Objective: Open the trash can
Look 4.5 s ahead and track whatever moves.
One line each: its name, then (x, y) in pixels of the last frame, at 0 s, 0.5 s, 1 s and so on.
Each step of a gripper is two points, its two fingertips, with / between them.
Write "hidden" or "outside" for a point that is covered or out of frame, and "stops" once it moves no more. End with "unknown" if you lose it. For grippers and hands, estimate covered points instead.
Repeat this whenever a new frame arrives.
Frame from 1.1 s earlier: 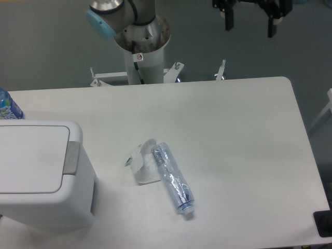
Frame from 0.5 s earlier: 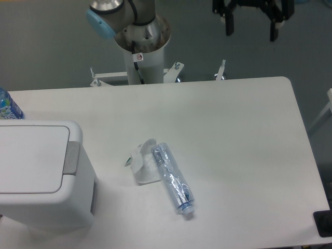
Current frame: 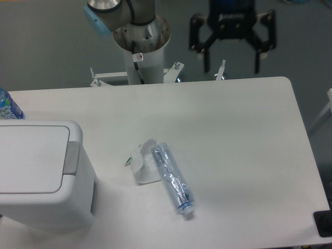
gripper: (263, 66)/(217, 67) (203, 111)/(159, 108) (147, 146)/(105, 140) (123, 162)/(81, 156) (115, 165)/(73, 158) (113, 166)/(72, 159) (114, 168)/(73, 161) (114, 168)/(74, 161) (115, 169)/(74, 162) (120, 162)/(78, 156)

